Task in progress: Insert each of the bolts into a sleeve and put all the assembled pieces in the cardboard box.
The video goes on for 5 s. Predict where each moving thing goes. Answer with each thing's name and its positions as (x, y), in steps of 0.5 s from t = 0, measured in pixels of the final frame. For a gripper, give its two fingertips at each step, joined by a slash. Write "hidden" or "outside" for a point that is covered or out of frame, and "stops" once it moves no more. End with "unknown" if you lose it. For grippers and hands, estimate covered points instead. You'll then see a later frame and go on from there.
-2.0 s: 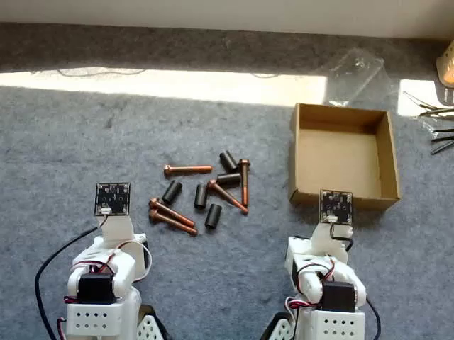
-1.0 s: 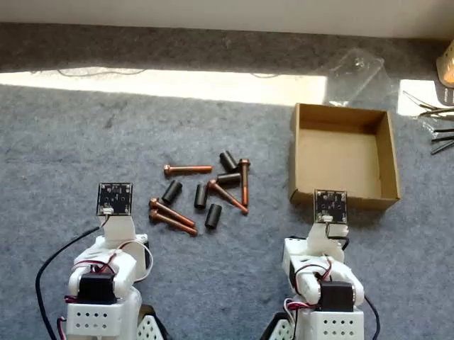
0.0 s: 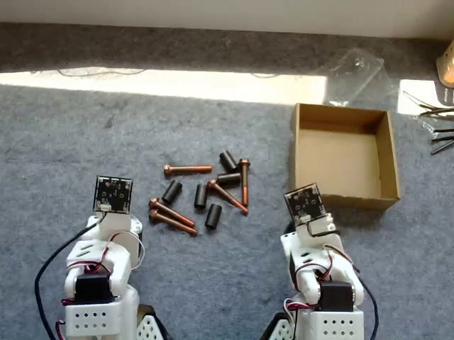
left gripper: (121, 216)/(125, 216) (119, 214)/(124, 214) (115, 210)/(119, 210) (116, 204)/(120, 205) (119, 202)/(123, 202) (111, 202)/(115, 202) (106, 202)/(110, 202) stops
right gripper: (292, 222)/(297, 220) (296, 221)/(301, 219) (298, 202)/(303, 200) (270, 174)/(279, 170) (234, 166)/(250, 159) (221, 167)/(243, 157) (214, 168)/(238, 156) (215, 169)/(239, 156) (216, 170)/(239, 156) (222, 165)/(239, 155) (226, 151)/(239, 143)

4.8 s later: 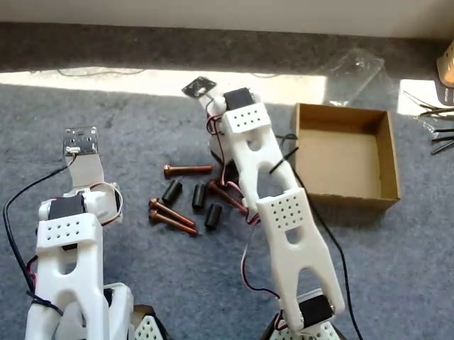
black sleeve: hidden hidden hidden (267, 176) (283, 194) (292, 206) (294, 205) (299, 204) (300, 206) (302, 209) (303, 210)
left gripper: (106, 202)/(110, 202) (107, 203)/(111, 203) (112, 203)/(116, 203) (127, 203)/(131, 204) (143, 194)/(149, 196) (159, 183)/(170, 186) (186, 171)/(203, 176) (209, 165)/(231, 172) (218, 166)/(240, 172) (226, 167)/(249, 172) (236, 169)/(250, 171)
right gripper: (226, 164)/(240, 156) (226, 132)/(239, 125) (245, 133)/(259, 126) (260, 181)/(275, 173) (275, 198)/(291, 191) (283, 209)/(300, 204) (286, 207)/(303, 203) (290, 205)/(307, 203) (292, 207)/(309, 205) (293, 209)/(310, 207) (294, 210)/(311, 208)

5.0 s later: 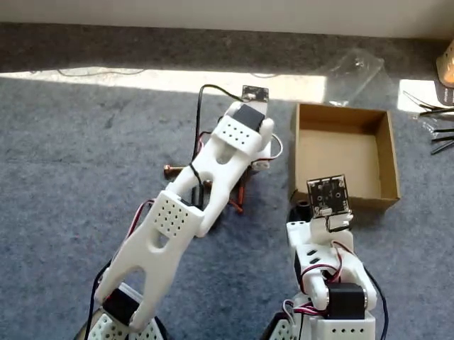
black sleeve: (303, 210) (303, 210) (303, 210) (302, 211) (299, 209) (297, 208) (270, 204) (243, 201) (216, 198) (214, 195) (219, 185)
copper bolt: (243, 181) (243, 177) (235, 169) (234, 169) (226, 164) (218, 158) hidden hidden hidden (168, 144) (176, 130)
left gripper: (236, 169)/(250, 171) (240, 165)/(248, 167) (236, 157)/(244, 159) (236, 156)/(243, 160) (228, 150)/(236, 154) (221, 144)/(229, 148) (202, 148)/(210, 152) (182, 152)/(191, 156) (162, 157)/(172, 160) (161, 137)/(175, 137) (167, 120)/(183, 118)
right gripper: (294, 210)/(311, 208) (294, 210)/(311, 208) (294, 210)/(311, 208) (294, 211)/(311, 209) (291, 210)/(308, 207) (288, 208)/(305, 205) (261, 206)/(278, 201) (235, 203)/(251, 196) (208, 200)/(224, 192) (204, 197)/(223, 188) (209, 186)/(228, 178)

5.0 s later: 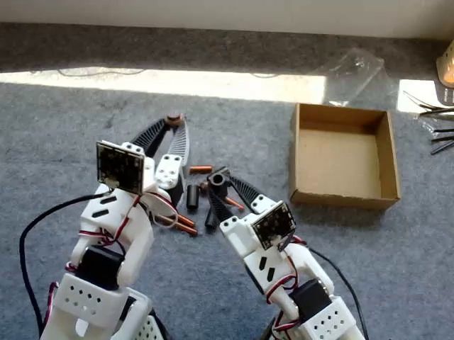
copper bolt: (176, 130) (208, 138) (218, 143) (214, 143) (211, 143) (211, 143) (212, 143) (215, 144) (219, 146) (220, 149) (221, 153)
left gripper: (167, 120)/(183, 118) (200, 131)/(217, 130) (212, 137)/(229, 137) (207, 138)/(224, 138) (204, 138)/(221, 138) (204, 138)/(221, 138) (205, 138)/(222, 138) (209, 139)/(226, 139) (213, 142)/(230, 142) (214, 145)/(231, 145) (214, 148)/(231, 148)

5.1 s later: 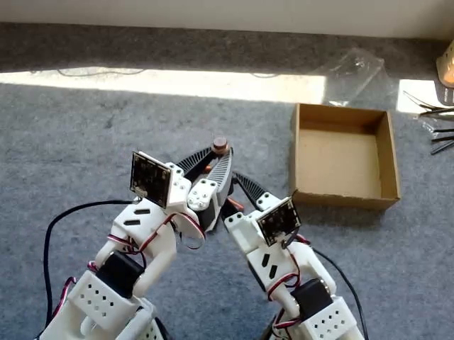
black sleeve: (226, 181) hidden hidden (226, 181) (234, 180) (269, 181) (306, 163) hidden hidden hidden hidden
copper bolt: (221, 154) (224, 166) (225, 169) (225, 180) (233, 176) (268, 178) (305, 161) hidden (310, 157) (312, 160) (312, 162)
left gripper: (214, 149)/(231, 149) (218, 161)/(233, 162) (219, 164)/(235, 165) (213, 159)/(248, 171) (167, 121)/(206, 125) (119, 133)/(133, 134) (107, 149)/(112, 149) (114, 161)/(118, 161) (117, 166)/(121, 166) stops
right gripper: (216, 182)/(234, 174) (216, 182)/(234, 174) (216, 182)/(234, 174) (216, 182)/(234, 174) (225, 177)/(244, 169) (260, 177)/(278, 172) (297, 160)/(315, 158) (313, 149)/(329, 149) (308, 149)/(323, 150) (303, 151)/(322, 152) (304, 140)/(327, 141)

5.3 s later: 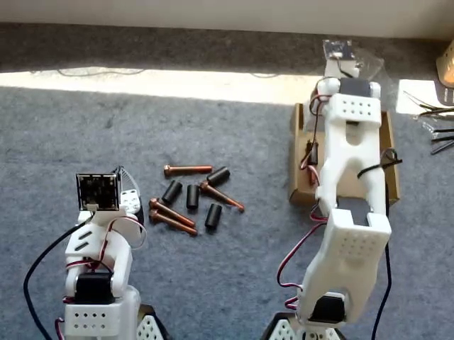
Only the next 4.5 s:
black sleeve: (312, 153) hidden hidden hidden (302, 154) stops
copper bolt: (312, 162) hidden hidden hidden (302, 162) stops
left gripper: (118, 167)/(122, 167) (104, 169)/(109, 168) stops
right gripper: (306, 128)/(329, 128) (284, 103)/(305, 100) (263, 131)/(282, 126) (238, 166)/(258, 162) (217, 197)/(239, 195) (215, 201)/(237, 205) (211, 208)/(232, 216) (208, 211)/(228, 221) (206, 212)/(227, 222) (205, 214)/(225, 222)

